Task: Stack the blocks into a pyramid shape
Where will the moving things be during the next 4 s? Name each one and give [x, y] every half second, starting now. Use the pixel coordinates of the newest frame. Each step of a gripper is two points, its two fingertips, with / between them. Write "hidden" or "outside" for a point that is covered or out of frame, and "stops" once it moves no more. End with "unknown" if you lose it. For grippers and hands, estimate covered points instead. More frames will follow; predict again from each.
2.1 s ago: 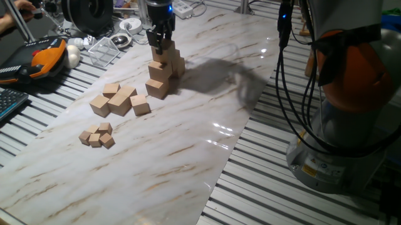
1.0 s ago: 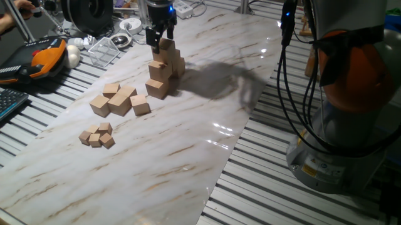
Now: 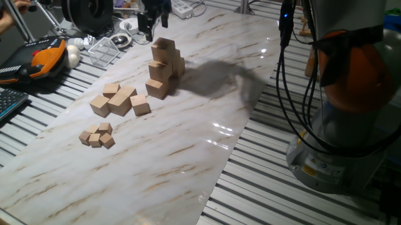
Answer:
gripper: [149, 38]/[164, 26] [150, 36]/[159, 28] [149, 36]/[153, 33] [151, 33]/[151, 33] [155, 31]/[155, 31] stops

